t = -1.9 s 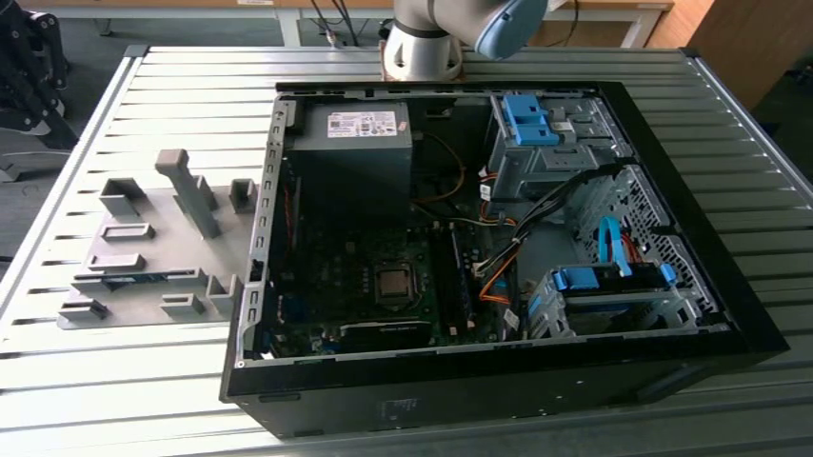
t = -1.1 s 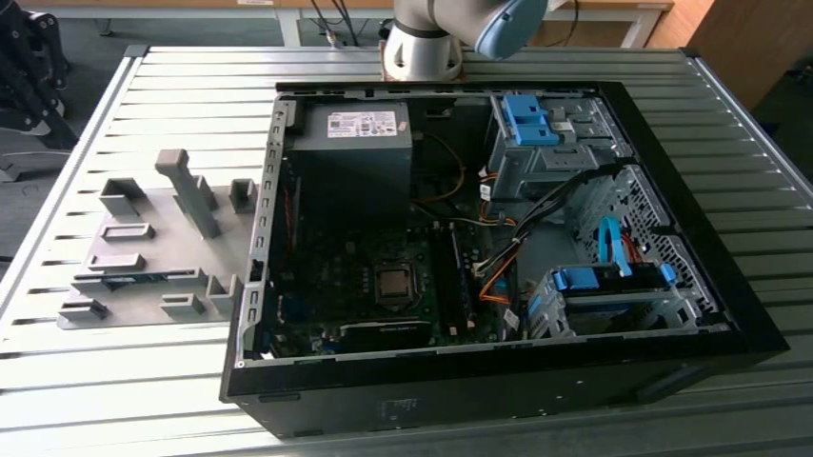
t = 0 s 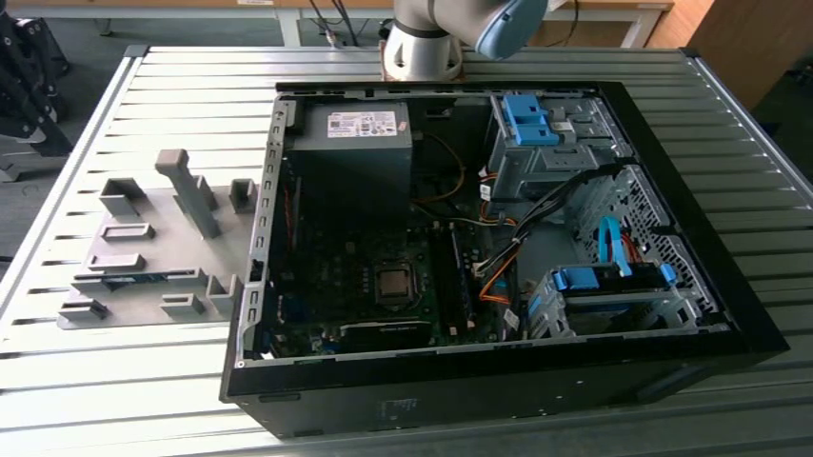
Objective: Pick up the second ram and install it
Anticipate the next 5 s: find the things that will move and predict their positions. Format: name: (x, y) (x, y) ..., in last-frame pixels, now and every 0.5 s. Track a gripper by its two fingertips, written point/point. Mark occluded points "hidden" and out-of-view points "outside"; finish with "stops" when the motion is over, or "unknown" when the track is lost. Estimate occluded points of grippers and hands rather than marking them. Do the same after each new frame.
gripper: (50, 170)/(49, 171) (55, 169)/(45, 192) (62, 175)/(47, 202) (65, 178)/(51, 206) (65, 178)/(51, 206) (67, 179)/(52, 207) (71, 185)/(58, 212) (77, 191)/(64, 218) (82, 196)/(69, 223) stops

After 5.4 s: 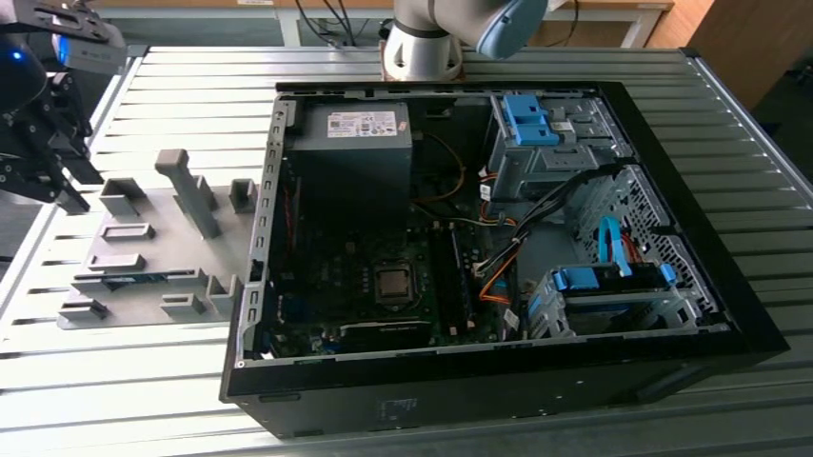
gripper: (85, 200)/(73, 226) (86, 201)/(74, 228) (89, 203)/(76, 230) (91, 206)/(79, 232) (92, 207)/(80, 233) (96, 212)/(84, 239) (98, 223)/(87, 249) (102, 230)/(91, 256) (106, 236)/(95, 262) stops

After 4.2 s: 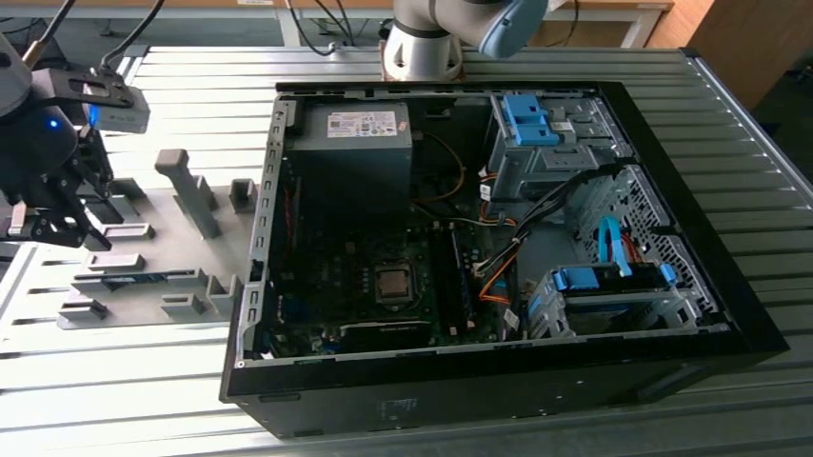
gripper: (107, 238)/(96, 264) (107, 238)/(96, 265) (107, 239)/(97, 264) (106, 242)/(98, 261) (107, 242)/(99, 262) (107, 243)/(99, 262) (107, 245)/(99, 264) (108, 249)/(100, 268) (111, 254)/(103, 273) stops

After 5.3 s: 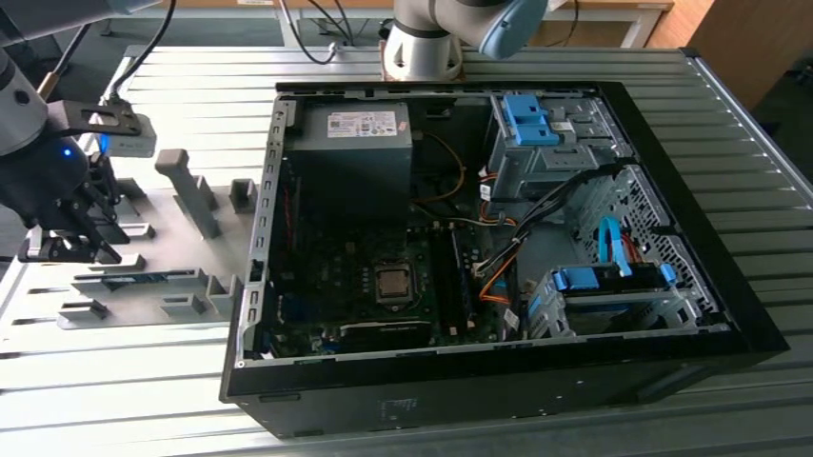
gripper: (115, 258)/(108, 277) (115, 258)/(108, 277) (114, 260)/(107, 279) (116, 264)/(109, 282) (119, 267)/(112, 286) (120, 270)/(113, 288) (122, 271)/(115, 290) (124, 274)/(118, 293) (126, 277)/(120, 296) stops

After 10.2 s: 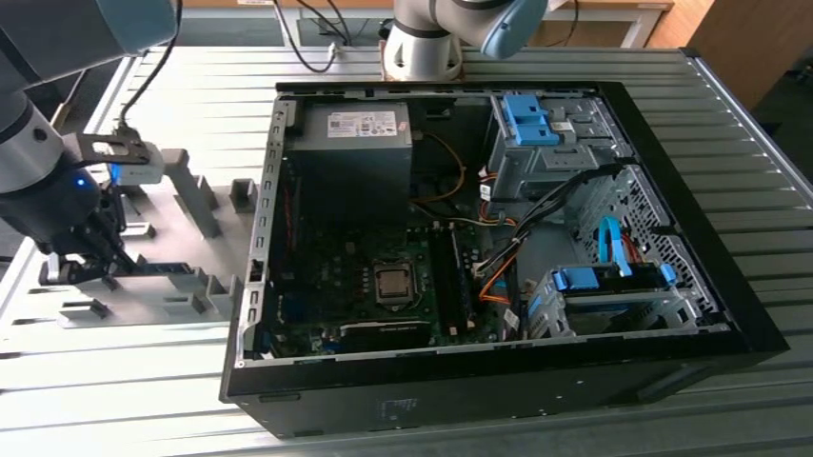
green RAM stick: (130, 269) (126, 266) (123, 263) (119, 260) (116, 256) (113, 252) (110, 249) (107, 245) (104, 242) (102, 239) (100, 236)
gripper: (121, 285)/(120, 288) (118, 282)/(117, 285) (115, 279)/(114, 282) (111, 275)/(109, 278) (107, 272)/(106, 275) (103, 268)/(102, 271) (99, 265)/(98, 268) (95, 261)/(94, 265) (91, 258)/(90, 261) (88, 255)/(87, 258) (85, 252)/(83, 255)

